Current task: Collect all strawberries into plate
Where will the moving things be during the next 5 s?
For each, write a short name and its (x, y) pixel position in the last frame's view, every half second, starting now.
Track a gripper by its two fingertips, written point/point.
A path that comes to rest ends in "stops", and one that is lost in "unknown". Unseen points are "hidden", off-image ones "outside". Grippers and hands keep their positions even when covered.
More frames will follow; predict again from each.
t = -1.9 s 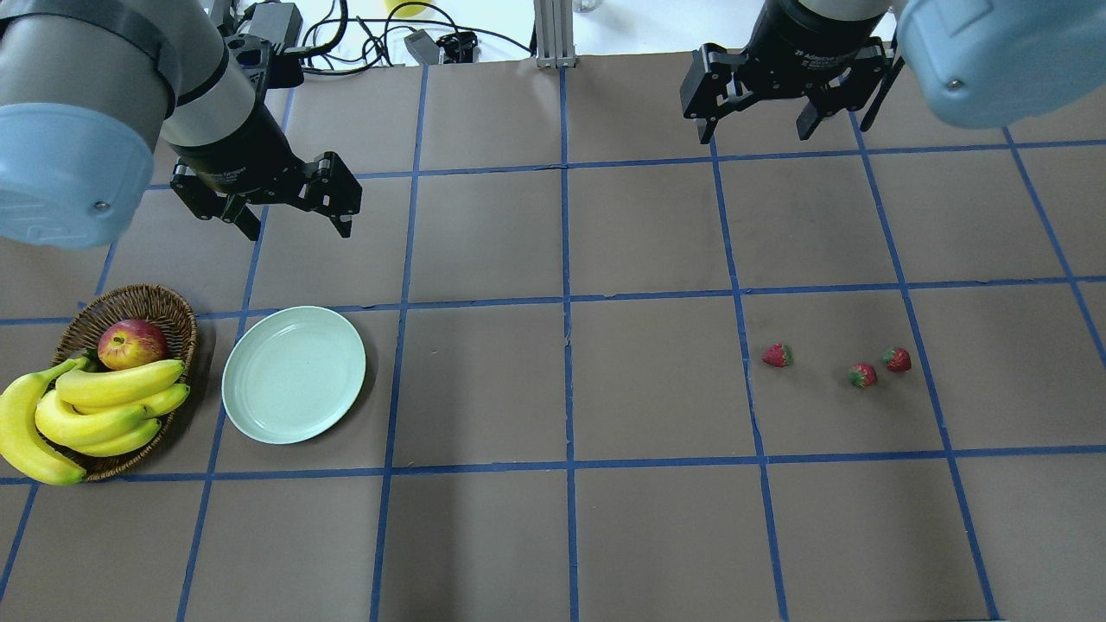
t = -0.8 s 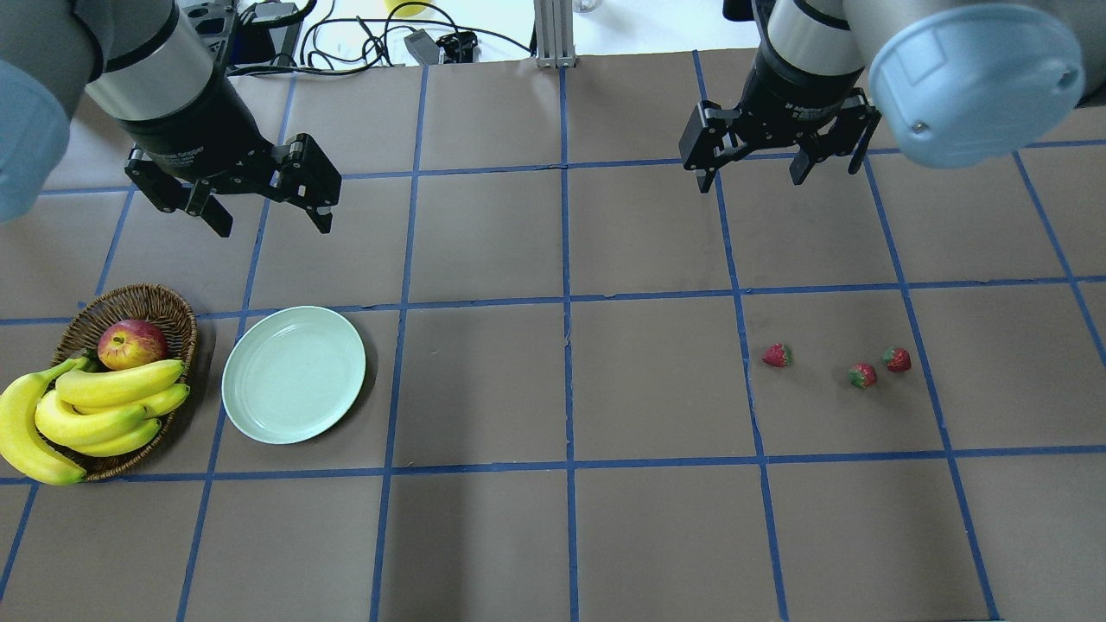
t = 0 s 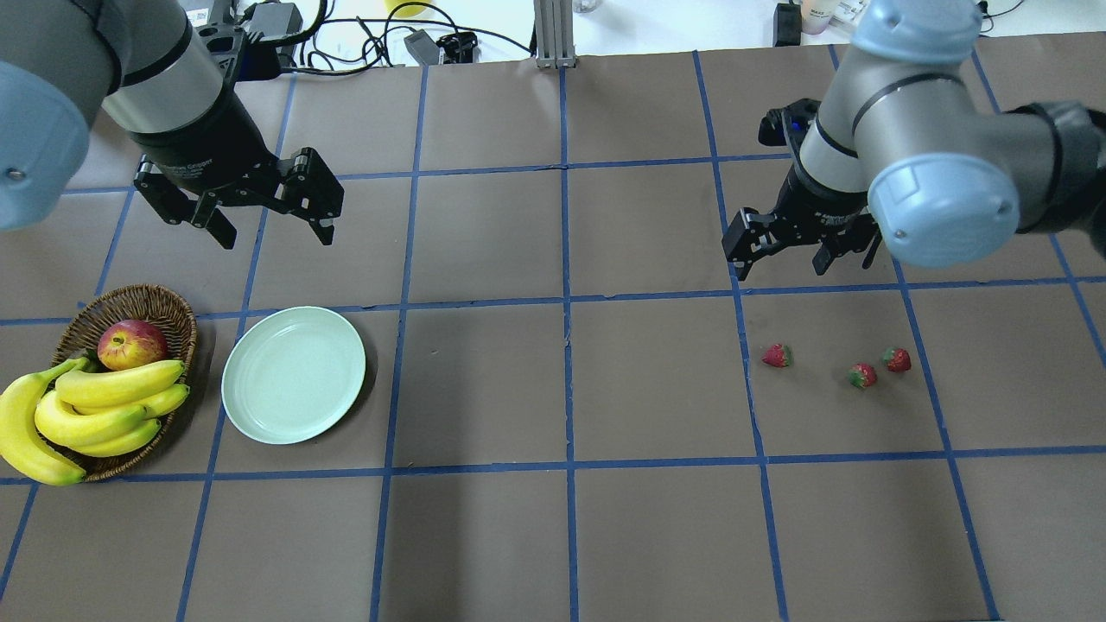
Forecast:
red strawberry: (778, 356) (778, 356) (778, 356) (777, 356) (766, 347) (673, 309) (550, 315) (489, 324) (479, 346) stops
robot's left gripper: (241, 246)/(330, 242) (245, 250)/(333, 246) (259, 250)/(345, 242) (291, 213)/(377, 196) (249, 217)/(341, 205) (245, 224)/(336, 212) (244, 247)/(334, 235) (243, 256)/(333, 246) (244, 262)/(333, 251) (243, 268)/(332, 257) (240, 270)/(329, 258)
robot's right gripper: (740, 303)/(807, 298) (733, 349)/(795, 344) (740, 359)/(798, 355) (762, 356)/(786, 354) (757, 327)/(781, 327) (664, 304)/(688, 308) (531, 306)/(554, 317) (468, 327)/(489, 338) (467, 335)/(494, 350) (476, 299)/(530, 324) (598, 287)/(660, 298)

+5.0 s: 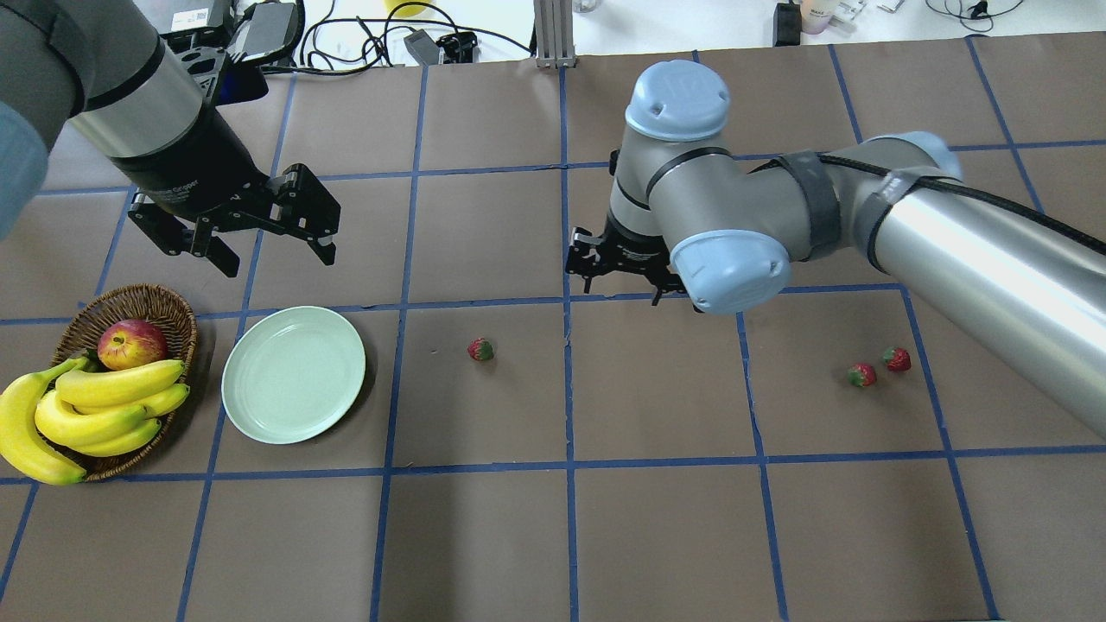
red strawberry: (897, 359) (897, 359) (897, 359) (897, 359) (897, 359) (897, 359) (897, 359) (898, 357) (901, 345) (893, 311) (802, 303)
robot's left gripper: (240, 270)/(329, 258) (245, 270)/(332, 258) (236, 263)/(324, 253) (227, 255)/(316, 247) (226, 248)/(315, 239) (225, 246)/(315, 238) (225, 247)/(314, 239) (229, 242)/(318, 234) (225, 240)/(314, 232) (223, 240)/(312, 233) (204, 242)/(296, 237)
robot's right gripper: (592, 286)/(654, 298) (717, 313)/(781, 308) (823, 327)/(879, 312) (901, 342)/(947, 317) (889, 343)/(916, 303) (886, 366)/(901, 321) (885, 376)/(898, 335) (892, 374)/(900, 352) (895, 364)/(903, 347) (890, 325)/(903, 310) (791, 318)/(810, 308)

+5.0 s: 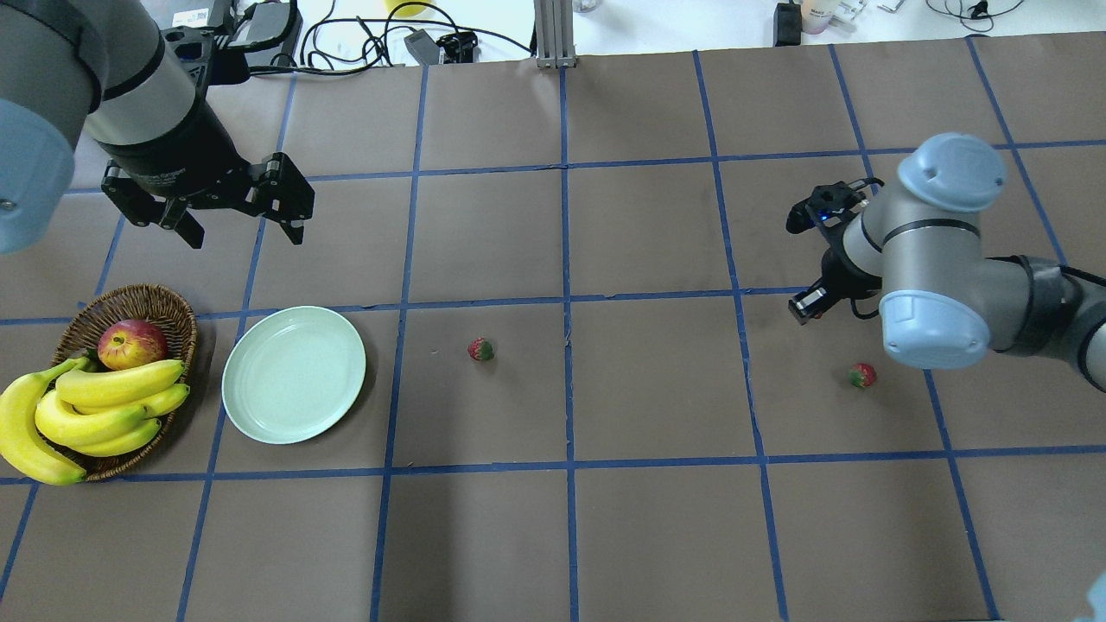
red strawberry: (807, 302) (688, 321) (607, 322) (547, 322) stops
robot's right gripper: (797, 317)/(816, 307) (671, 328)/(693, 323) (572, 316)/(594, 316) (535, 324)/(557, 326) (520, 320)/(568, 326) (533, 294)/(594, 298) (634, 276)/(698, 276) (722, 290)/(788, 285) (793, 306)/(860, 297) (835, 326)/(898, 316) (832, 364)/(896, 355)

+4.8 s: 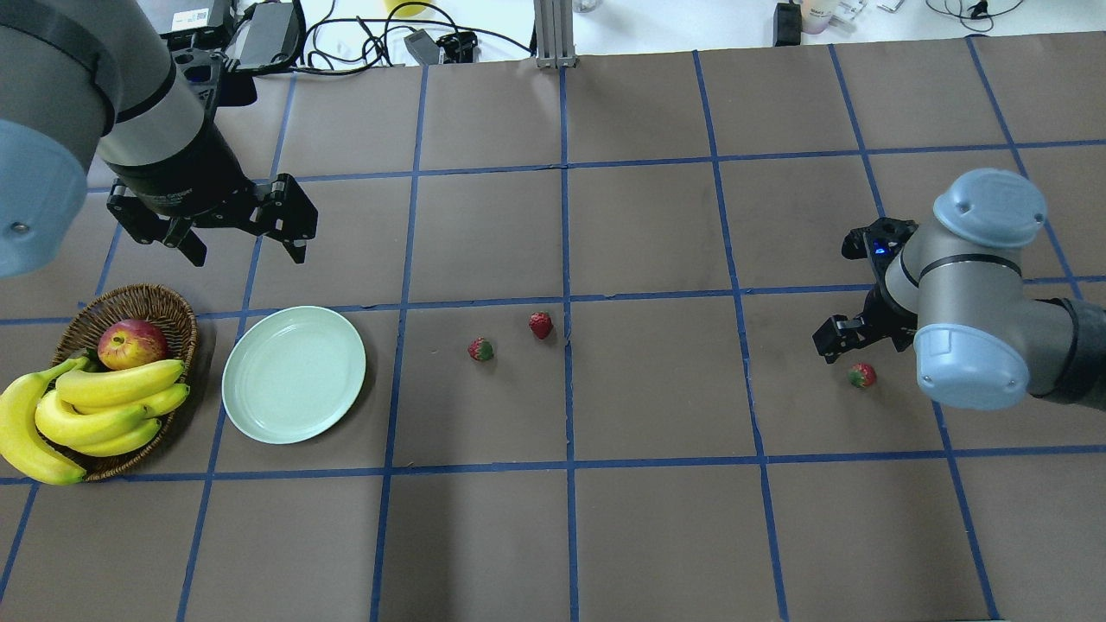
red strawberry: (862, 375) (862, 375) (862, 375) (862, 375) (861, 372) (857, 368) (749, 350) (591, 360) (528, 366) (511, 376) (507, 379)
robot's right gripper: (830, 355)/(894, 345) (836, 374)/(899, 366) (829, 377)/(889, 371) (831, 376)/(887, 372) (851, 367)/(875, 365) (827, 361)/(853, 359) (699, 341)/(725, 342) (577, 352)/(602, 357) (504, 361)/(529, 369) (496, 371)/(520, 380) (476, 354)/(534, 376)

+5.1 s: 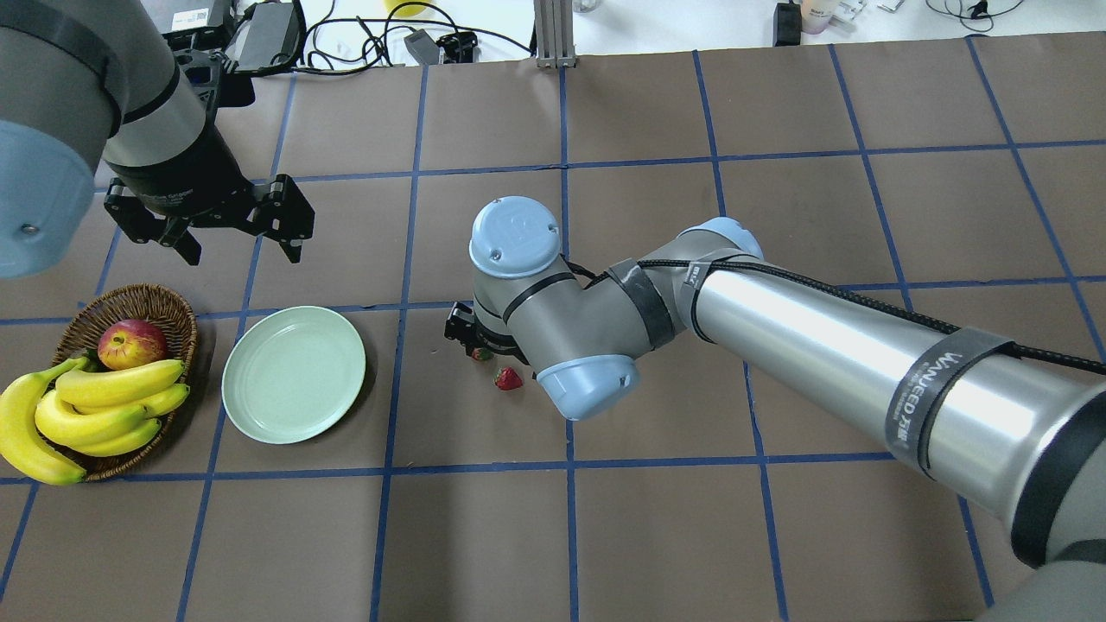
red strawberry: (480, 349) (480, 349) (480, 349) (480, 349) (480, 349) (480, 349) (480, 349) (480, 349) (480, 349) (473, 337) (407, 334)
robot's left gripper: (201, 259)/(293, 256) (207, 265)/(298, 262) (245, 308)/(332, 283) (345, 344)/(412, 301) (388, 348)/(443, 304) (421, 355)/(465, 308) (435, 358)/(474, 311) (447, 361)/(485, 315) (458, 362)/(491, 320) (464, 341)/(476, 327) (403, 331)/(421, 320)
robot's right gripper: (475, 347)/(535, 369) (498, 295)/(568, 318) (513, 237)/(602, 254) (558, 222)/(656, 230) (695, 180)/(803, 181) (791, 160)/(898, 163) (770, 183)/(871, 192) (750, 183)/(850, 191) (727, 164)/(824, 167) (731, 179)/(830, 178) (738, 185)/(838, 182)

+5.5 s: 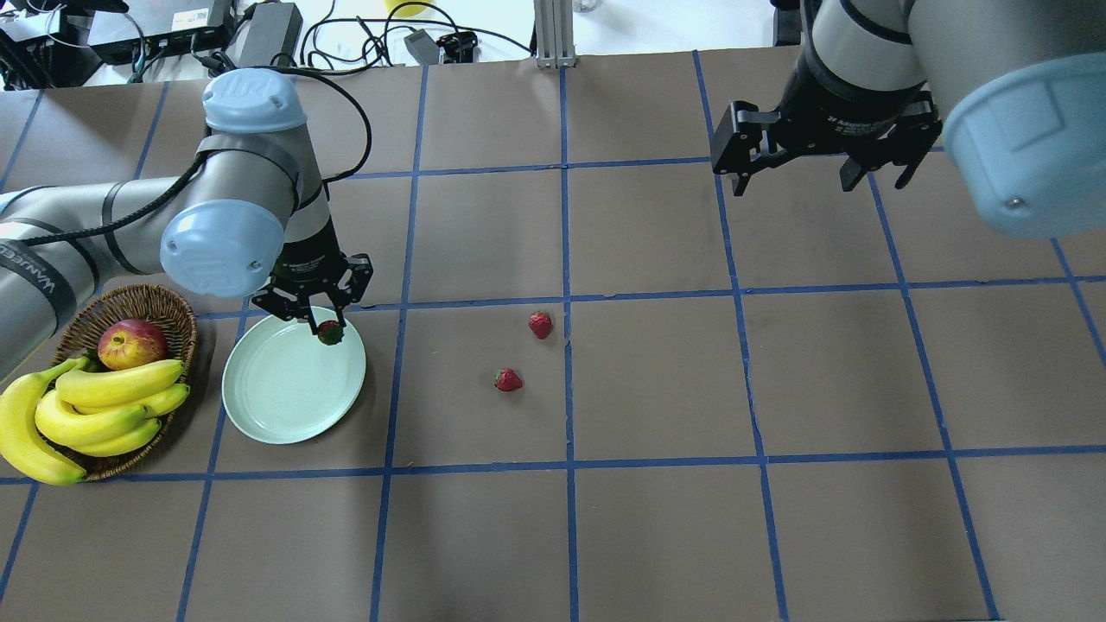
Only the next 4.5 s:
red strawberry: (328, 332) (274, 355) (268, 373) (261, 380) (252, 384) stops
robot's left gripper: (316, 329)/(338, 323) (258, 353)/(280, 349) (250, 364)/(287, 356) (245, 352)/(313, 337) (338, 348)/(402, 328) (422, 346)/(482, 317) (453, 366)/(510, 334) (464, 384)/(515, 347) (472, 400)/(517, 364) (495, 394)/(513, 379)

